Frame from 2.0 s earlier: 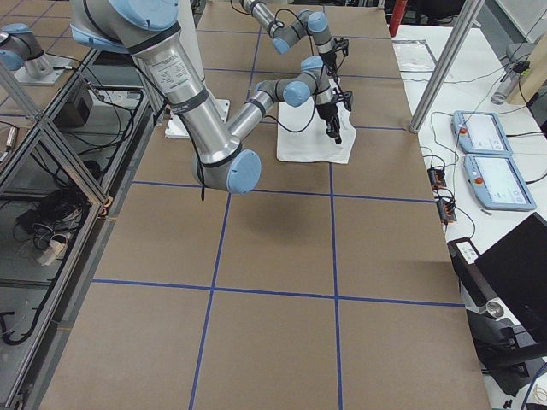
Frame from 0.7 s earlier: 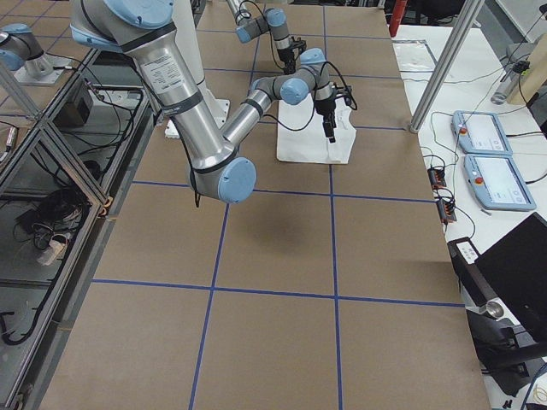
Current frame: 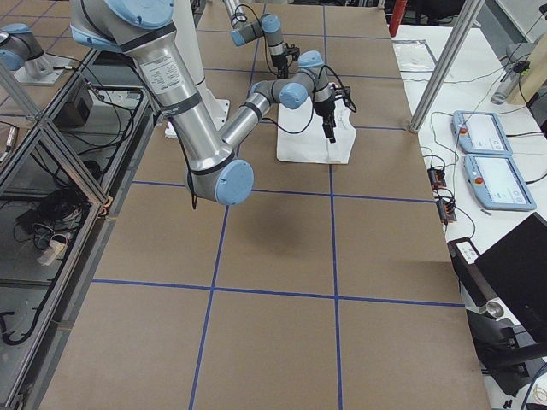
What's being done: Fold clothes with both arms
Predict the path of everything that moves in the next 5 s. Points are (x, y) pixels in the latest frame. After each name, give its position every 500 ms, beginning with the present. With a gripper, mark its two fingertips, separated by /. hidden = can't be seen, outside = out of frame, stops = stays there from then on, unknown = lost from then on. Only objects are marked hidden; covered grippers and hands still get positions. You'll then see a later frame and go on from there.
white shirt: (315, 124) (315, 124) (324, 114) (335, 103) (342, 96) (343, 97) (343, 97) (343, 97) (343, 97) (343, 98) (333, 107)
robot's left gripper: (288, 86)/(286, 91) (288, 87)/(288, 87) (311, 72)/(311, 72) (354, 65)/(354, 65) (376, 65)/(375, 67) (371, 57)/(367, 69) stops
robot's right gripper: (334, 128)/(334, 142) (333, 129)/(333, 142) (333, 128)/(332, 142) (332, 126)/(332, 140) (331, 121)/(330, 136) (330, 108)/(325, 122) (321, 108)/(316, 120) (315, 113)/(312, 122) (315, 116)/(312, 122) (315, 119)/(315, 119) (317, 132)/(317, 132)

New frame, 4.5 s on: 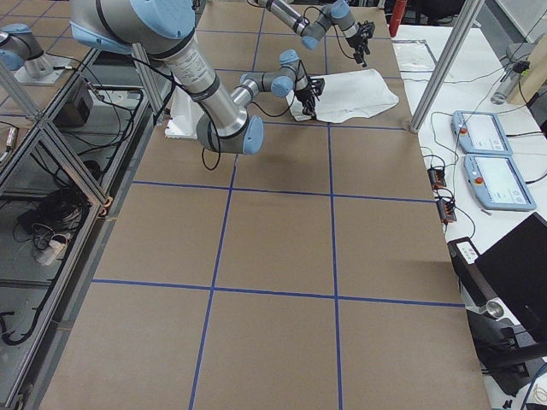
white shirt: (343, 97) (333, 107) (323, 116) (317, 121) (315, 121) stops
robot's right gripper: (315, 119)/(315, 119) (317, 131)/(317, 132) (291, 136)/(291, 137) (273, 131)/(273, 133) (287, 116)/(284, 127) (308, 113)/(305, 123) (310, 120)/(308, 129) (309, 125)/(307, 133) (308, 127)/(307, 134) (307, 131)/(306, 137) (305, 138)/(306, 143)

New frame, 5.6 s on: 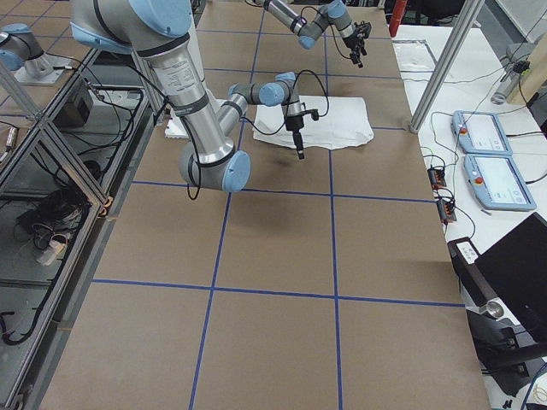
robot's right gripper: (299, 150)/(302, 156) (292, 117)/(294, 127) (271, 116)/(275, 124) (268, 123)/(271, 127) (270, 126)/(270, 126) (266, 122)/(269, 126) (265, 122)/(268, 126) (267, 125)/(267, 125) (266, 125)/(266, 125) (263, 133)/(263, 133) (262, 139)/(263, 140)

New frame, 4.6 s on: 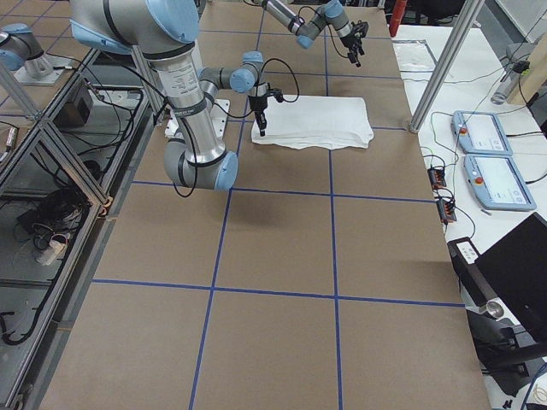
robot's left gripper: (363, 57)/(359, 68) (362, 57)/(359, 68) (358, 60)/(354, 69) (328, 62)/(323, 68) (283, 77)/(280, 84) (268, 93)/(266, 101) (268, 99)/(267, 104) (268, 100)/(267, 104) (268, 101)/(268, 101) stops
robot's right gripper: (263, 136)/(263, 136) (262, 140)/(263, 141) (276, 124)/(278, 133) (278, 118)/(279, 133) (280, 121)/(279, 138) (280, 122)/(280, 138) (280, 122)/(280, 138) (281, 124)/(280, 140) (275, 124)/(269, 140) (262, 134)/(251, 146) (260, 133)/(248, 143)

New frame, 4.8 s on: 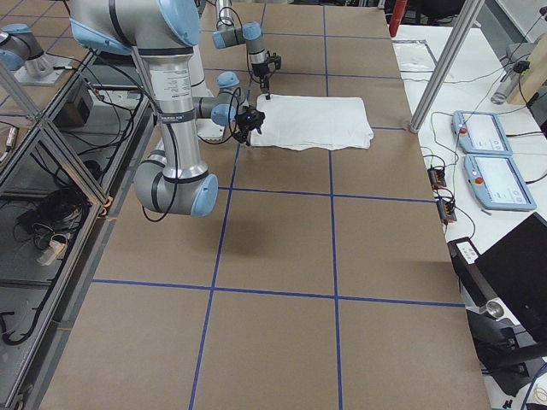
white shirt: (310, 123) (311, 123) (311, 123) (311, 123) (310, 121) (306, 119) (297, 119) (287, 118) (291, 119) (299, 121) (306, 122)
robot's left gripper: (269, 100)/(269, 101) (270, 100)/(270, 100) (270, 99)/(270, 100) (270, 99)/(270, 100) (270, 99)/(269, 99) (265, 86)/(265, 86) (254, 66)/(254, 66) (268, 70)/(268, 70) (298, 77)/(298, 77) (323, 91)/(323, 91) (334, 84)/(332, 90)
robot's right gripper: (260, 134)/(249, 145) (260, 132)/(248, 141) (262, 130)/(251, 139) (265, 129)/(255, 137) (264, 134)/(263, 135) (258, 119)/(257, 120) (243, 102)/(242, 102) (263, 104)/(262, 104) (288, 107)/(288, 108) (309, 118)/(308, 119) (316, 115)/(311, 122)

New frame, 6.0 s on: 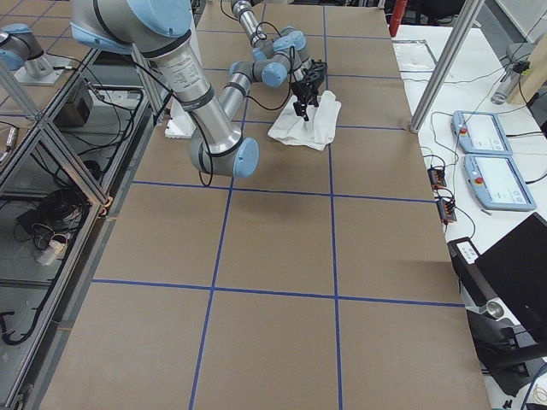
robot's left gripper: (318, 93)/(313, 105) (346, 91)/(344, 103) (367, 76)/(364, 88) (366, 63)/(361, 74) (365, 63)/(360, 73) stops
robot's right gripper: (317, 108)/(308, 121) (316, 109)/(307, 122) (315, 107)/(306, 120) (316, 113)/(307, 124) (322, 128)/(315, 137) (356, 140)/(352, 147) (344, 121)/(340, 128) (332, 121)/(326, 129) (328, 126)/(323, 133) (325, 127)/(319, 134) (319, 127)/(313, 134)

